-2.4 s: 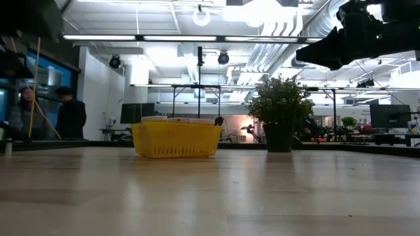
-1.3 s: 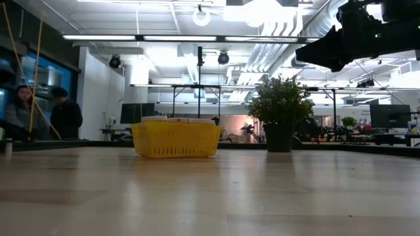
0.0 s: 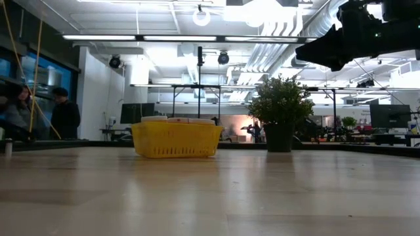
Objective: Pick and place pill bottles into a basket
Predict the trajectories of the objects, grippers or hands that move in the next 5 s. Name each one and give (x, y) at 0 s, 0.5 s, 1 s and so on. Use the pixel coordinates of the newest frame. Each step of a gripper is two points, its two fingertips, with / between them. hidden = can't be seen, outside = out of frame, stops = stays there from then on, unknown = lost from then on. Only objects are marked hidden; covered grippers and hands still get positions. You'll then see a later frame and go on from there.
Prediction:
orange pill bottle with white cap: hidden hidden hidden hidden hidden (30, 97) (118, 80) (142, 92) (143, 99) stops
robot's left gripper: outside outside outside outside outside (46, 102)/outside (131, 74)/(116, 73) (147, 88)/(142, 90) (145, 96)/(140, 97) stops

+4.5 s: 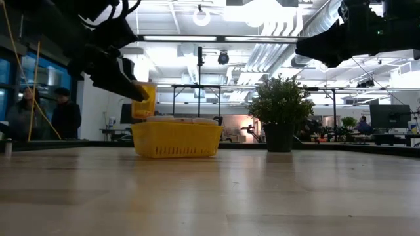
orange pill bottle with white cap: (144, 100) (143, 102) (143, 101) (143, 101) (148, 104) (148, 108) (147, 127) (146, 136) stops
robot's left gripper: (147, 96)/(142, 98) (146, 97)/(141, 99) (145, 99)/(137, 101) (147, 96)/(139, 99) (151, 101)/(144, 103) (152, 104)/(144, 107) (153, 105)/(143, 107) (153, 96)/(147, 94) (140, 76)/(138, 75) (125, 65)/(124, 64) (102, 59)/(101, 59)
robot's right gripper: (296, 45)/(295, 50) (296, 45)/(295, 50) (296, 45)/(295, 50) (296, 45)/(295, 50) (296, 45)/(295, 50) (296, 48)/(295, 53) (296, 48)/(295, 53) (296, 49)/(295, 54) (296, 54)/(295, 58) (296, 56)/(296, 61) (297, 63)/(297, 68)

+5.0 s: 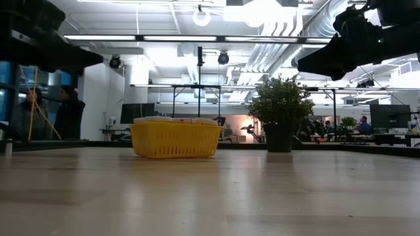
robot's left gripper: (102, 59)/(101, 59) (96, 51)/(95, 50) (96, 57)/(95, 56) (95, 55)/(94, 54) (94, 56)/(93, 55) (92, 47)/(91, 46) (102, 56)/(101, 55) (105, 60)/(104, 60) stops
robot's right gripper: (297, 63)/(297, 68) (296, 59)/(295, 64) (292, 62)/(292, 62) (310, 47)/(310, 47) (316, 46)/(316, 46) (330, 39)/(330, 39) (327, 53)/(327, 53) stops

